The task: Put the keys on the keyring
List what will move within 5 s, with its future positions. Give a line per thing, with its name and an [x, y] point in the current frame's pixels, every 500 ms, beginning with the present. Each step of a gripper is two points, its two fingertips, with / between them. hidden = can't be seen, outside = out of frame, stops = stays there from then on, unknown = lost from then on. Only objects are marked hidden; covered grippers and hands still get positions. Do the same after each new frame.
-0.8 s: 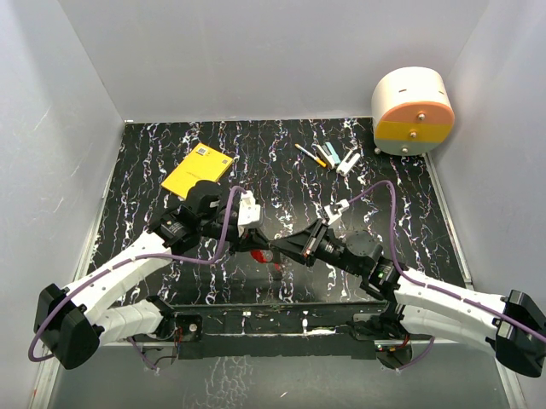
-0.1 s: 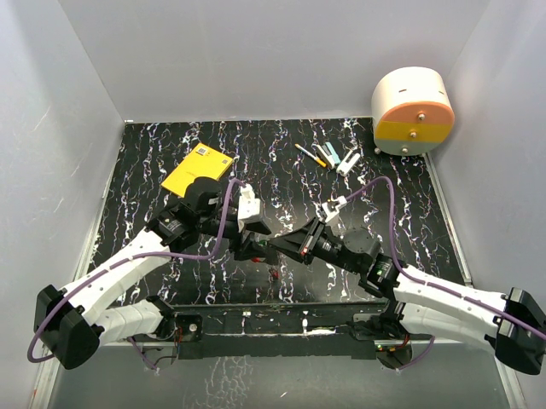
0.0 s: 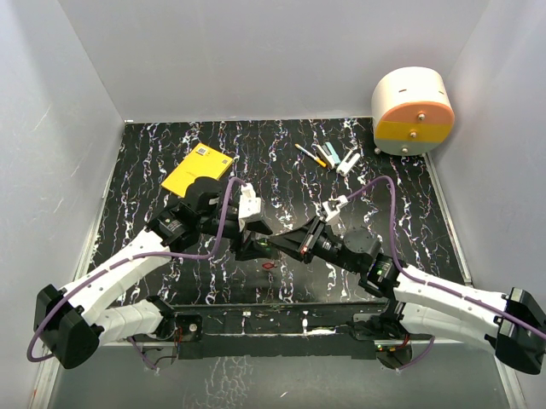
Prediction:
metal keyring with red handle: [266, 252] [264, 251] [265, 250] [267, 249] [268, 248] [266, 245] [265, 242] [265, 238] [264, 235] [267, 234] [268, 238]
key with red tag: [269, 265] [267, 272] [276, 267] [286, 263] [287, 264] [282, 262] [276, 259] [269, 256] [263, 258] [273, 258] [273, 258]
robot's left gripper: [273, 234]/[272, 255] [269, 232]/[271, 245] [268, 230]/[269, 238] [270, 237]/[270, 240] [271, 240]/[271, 243] [271, 240]/[271, 247] [267, 227]/[268, 243] [263, 239]/[265, 253] [262, 232]/[268, 253] [265, 229]/[270, 247] [268, 236]/[268, 238]
robot's right gripper: [270, 239]/[270, 240] [268, 235]/[268, 236] [271, 236]/[271, 237] [269, 233]/[269, 234] [269, 235]/[269, 236] [264, 233]/[264, 234] [272, 234]/[272, 235] [273, 225]/[274, 226] stops

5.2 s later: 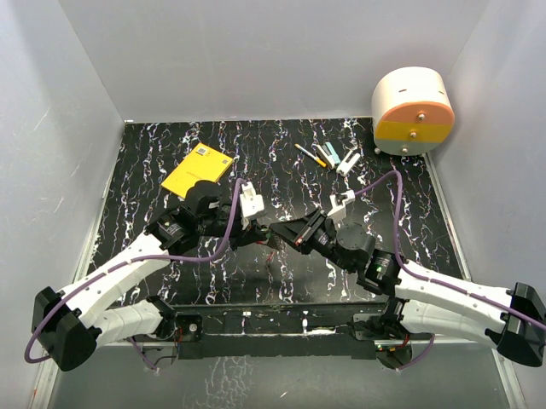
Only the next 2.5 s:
metal keyring with red handle: [268, 241] [275, 237] [288, 205] [302, 191] [306, 203] [310, 214]
key with red tag: [270, 258] [276, 252] [279, 244] [299, 200] hidden hidden
robot's left gripper: [267, 235]/[268, 237] [271, 231]/[272, 233] [284, 192]/[284, 194] [300, 199]/[300, 200] [316, 211]/[319, 219] [281, 167]/[296, 191]
robot's right gripper: [271, 225]/[272, 226] [287, 219]/[294, 229] [310, 214]/[324, 230] [324, 222]/[341, 241] [328, 221]/[346, 240] [307, 225]/[335, 242]

